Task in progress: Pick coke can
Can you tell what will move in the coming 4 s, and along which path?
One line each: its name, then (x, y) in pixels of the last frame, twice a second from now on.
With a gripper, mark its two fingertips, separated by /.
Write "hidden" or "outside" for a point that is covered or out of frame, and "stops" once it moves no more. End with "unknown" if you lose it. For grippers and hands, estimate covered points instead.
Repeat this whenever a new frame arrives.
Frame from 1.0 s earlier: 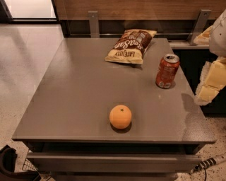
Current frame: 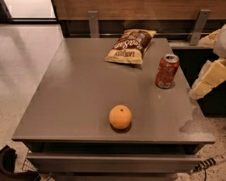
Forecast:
red coke can: (167, 71) (167, 71) (167, 71) (167, 71) (167, 71) (168, 70) (167, 69) (166, 68) (165, 62)
robot gripper: (191, 95)/(199, 42) (183, 95)/(202, 50) (173, 90)/(200, 54) (166, 83)/(197, 55) (160, 75)/(191, 49) (159, 66)/(177, 50) (157, 63)/(168, 51) (157, 61)/(167, 49) (155, 55)/(165, 42)

